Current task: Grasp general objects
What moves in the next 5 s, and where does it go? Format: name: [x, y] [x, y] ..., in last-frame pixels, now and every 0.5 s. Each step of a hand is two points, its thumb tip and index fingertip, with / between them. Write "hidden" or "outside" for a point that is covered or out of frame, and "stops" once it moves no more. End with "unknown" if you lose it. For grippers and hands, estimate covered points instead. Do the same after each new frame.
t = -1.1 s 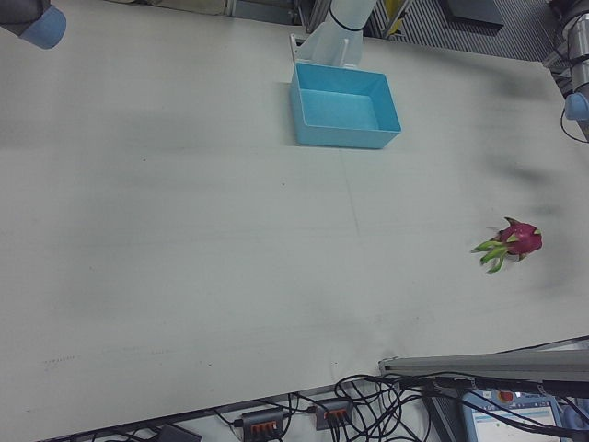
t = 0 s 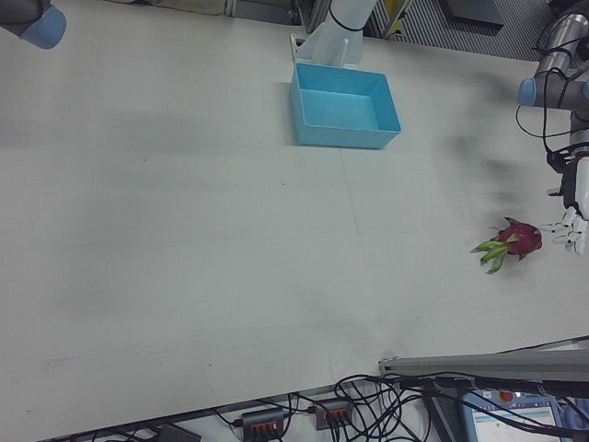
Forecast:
pink dragon fruit with green leaves: [513, 242] [513, 242] [513, 242] [512, 242] [511, 242] [510, 241] [508, 240] [511, 235] [514, 231] [496, 203] [463, 160]
white five-fingered robot hand: [549, 192]/[540, 227] [543, 204]/[543, 249] [530, 209]/[526, 252] [518, 214]/[512, 255] [514, 216]/[507, 254] [511, 219]/[505, 250] [511, 223]/[509, 240] [514, 219]/[513, 233] [518, 214]/[517, 226] [502, 190]/[498, 198] [473, 151]/[464, 155]

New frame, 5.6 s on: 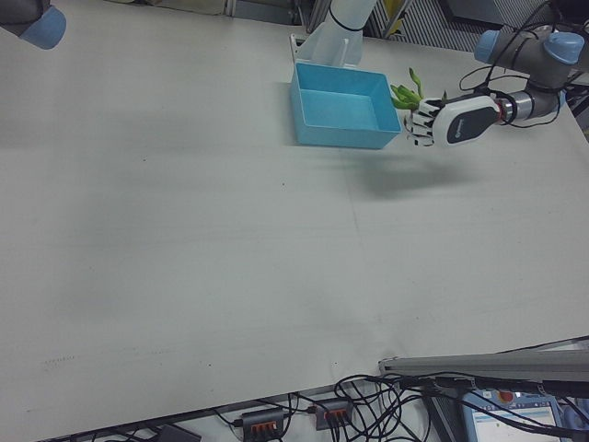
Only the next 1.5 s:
pink dragon fruit with green leaves: [424, 109] [399, 101] [374, 93] [349, 86]
white five-fingered robot hand: [438, 105]/[424, 103] [414, 92]/[398, 82] [391, 79]/[372, 62] [367, 67]/[346, 41]

